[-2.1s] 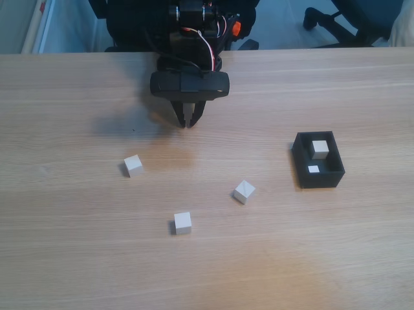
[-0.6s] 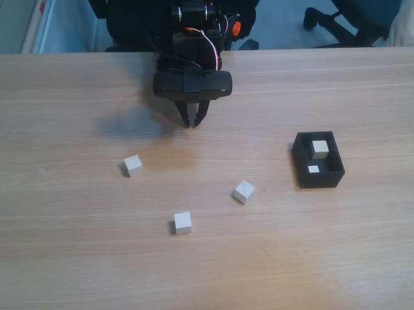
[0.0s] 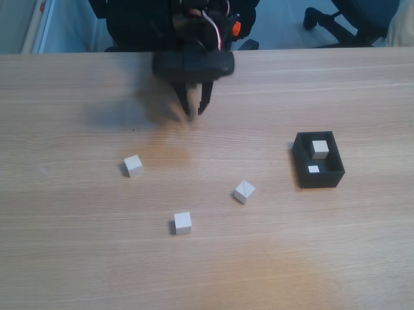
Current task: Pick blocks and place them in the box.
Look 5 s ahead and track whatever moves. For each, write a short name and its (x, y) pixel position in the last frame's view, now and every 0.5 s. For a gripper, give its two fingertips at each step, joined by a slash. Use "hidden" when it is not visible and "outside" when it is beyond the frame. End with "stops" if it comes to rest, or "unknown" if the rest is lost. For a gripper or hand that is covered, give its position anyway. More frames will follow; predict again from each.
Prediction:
white block: (134, 166) (134, 166) (134, 166) (134, 166) (134, 166) (134, 166) (133, 167) (133, 168) (144, 166) (204, 153) (264, 140)
gripper: (191, 114)/(194, 114) (183, 99)/(193, 100) (161, 121)/(182, 124) (129, 142)/(153, 145) (118, 153)/(143, 153) (115, 164)/(141, 164) (119, 171)/(144, 170) (122, 173)/(141, 172) (129, 177)/(136, 176) (232, 158)/(240, 157) (292, 138)/(300, 136)

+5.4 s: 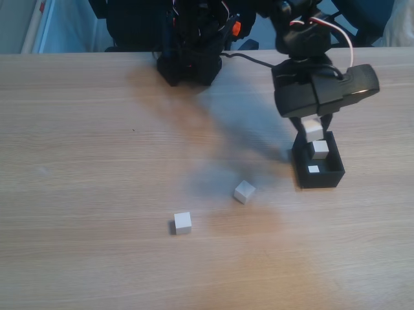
white block: (312, 130) (325, 135) (327, 172) stops
white block: (183, 223) (183, 223) (183, 223) (183, 223) (183, 223) (183, 223) (183, 223) (183, 223) (183, 223) (190, 217) (228, 184)
gripper: (311, 138)/(319, 136) (323, 134)/(337, 130) (275, 133)/(291, 129) (242, 156)/(262, 150) (202, 183)/(224, 178) (179, 206)/(202, 203) (168, 220)/(194, 220) (169, 229)/(194, 230) (173, 230)/(195, 231) (178, 227)/(187, 227) (222, 193)/(231, 192)

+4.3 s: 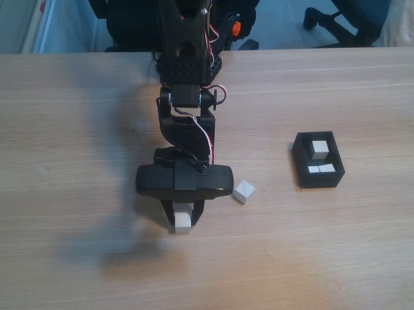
white block: (183, 223) (201, 208) (268, 148) (305, 135) (314, 144) (310, 154) stops
white block: (245, 192) (245, 192) (245, 192) (245, 192) (245, 192) (245, 192) (245, 192) (245, 192) (245, 192) (250, 189) (256, 184)
gripper: (176, 230)/(186, 230) (195, 215)/(204, 215) (264, 155)/(273, 153) (314, 131)/(323, 128) (318, 134)/(337, 131) (272, 140)/(292, 140) (245, 150)/(272, 156) (242, 174)/(269, 180) (239, 188)/(267, 194) (233, 194)/(255, 200) (237, 196)/(248, 199)

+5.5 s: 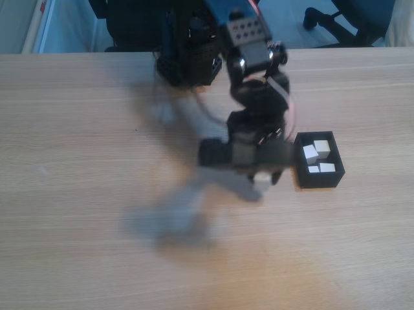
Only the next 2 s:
white block: (262, 180) (312, 140) (328, 132) (322, 147) (317, 159)
gripper: (259, 188)/(268, 188) (328, 132)/(336, 129) (319, 138)/(333, 131) (273, 132)/(275, 131) (216, 136)/(216, 136)

